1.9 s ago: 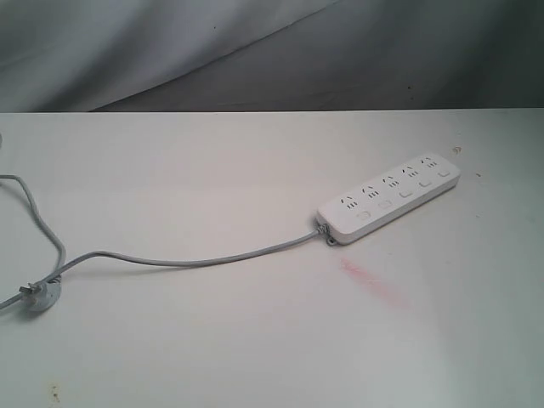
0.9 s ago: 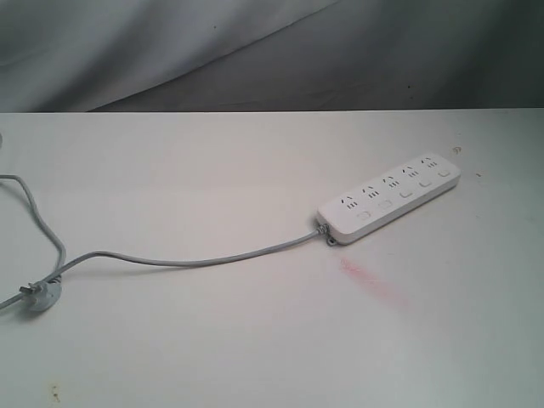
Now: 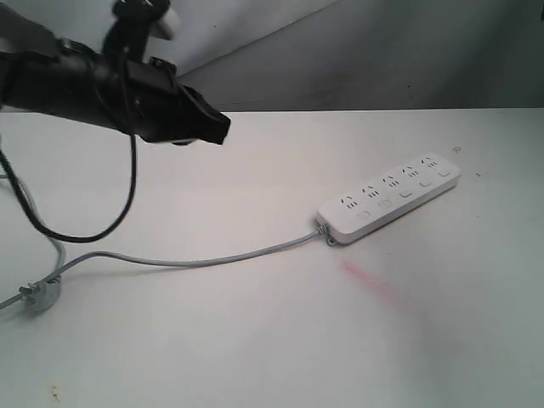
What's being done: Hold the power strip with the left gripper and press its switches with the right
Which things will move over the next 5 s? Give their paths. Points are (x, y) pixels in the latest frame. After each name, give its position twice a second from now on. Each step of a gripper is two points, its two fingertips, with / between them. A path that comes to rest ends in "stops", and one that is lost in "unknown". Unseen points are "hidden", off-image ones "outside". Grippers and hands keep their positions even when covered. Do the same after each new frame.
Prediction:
robot's left gripper: (273, 139)/(273, 139) (368, 173)/(368, 173) (396, 223)/(396, 223) (387, 236)/(387, 236) stops
robot's right gripper: outside (480, 94)/(480, 94) (458, 151)/(458, 151) (451, 162)/(451, 162) (446, 174)/(446, 174) (440, 168)/(440, 168) (444, 170)/(444, 170) (435, 175)/(435, 175) (439, 165)/(439, 165) (433, 159)/(433, 159) (420, 183)/(420, 183)

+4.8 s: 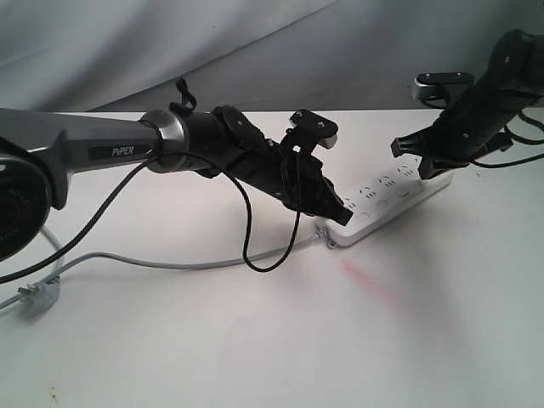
robot's right gripper: (422, 174)/(422, 174) (420, 181)/(420, 181) (419, 178)/(419, 178) (418, 178)/(418, 178) (420, 183)/(420, 183) (418, 189)/(418, 189) (422, 161)/(422, 161) (401, 168)/(401, 168) (401, 192)/(401, 192) (399, 190)/(399, 190) (401, 196)/(401, 196)

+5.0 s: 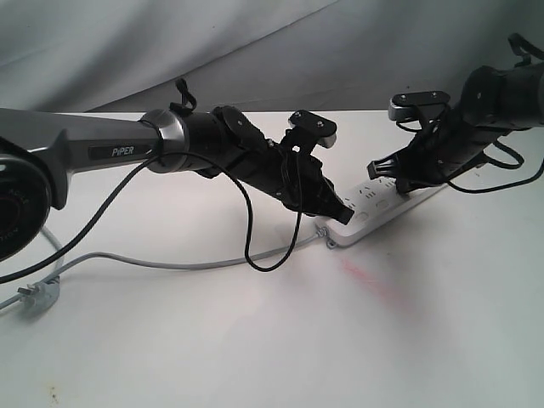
robot's left gripper: (388, 236)/(388, 236) (388, 236)/(388, 236) (389, 234)/(389, 234) (332, 170)/(332, 170) (232, 106)/(232, 106) (50, 155)/(50, 155) outside outside outside outside outside
robot's right gripper: (401, 196)/(401, 196) (402, 192)/(402, 192) (412, 157)/(412, 157) (455, 109)/(455, 109) outside outside outside stops

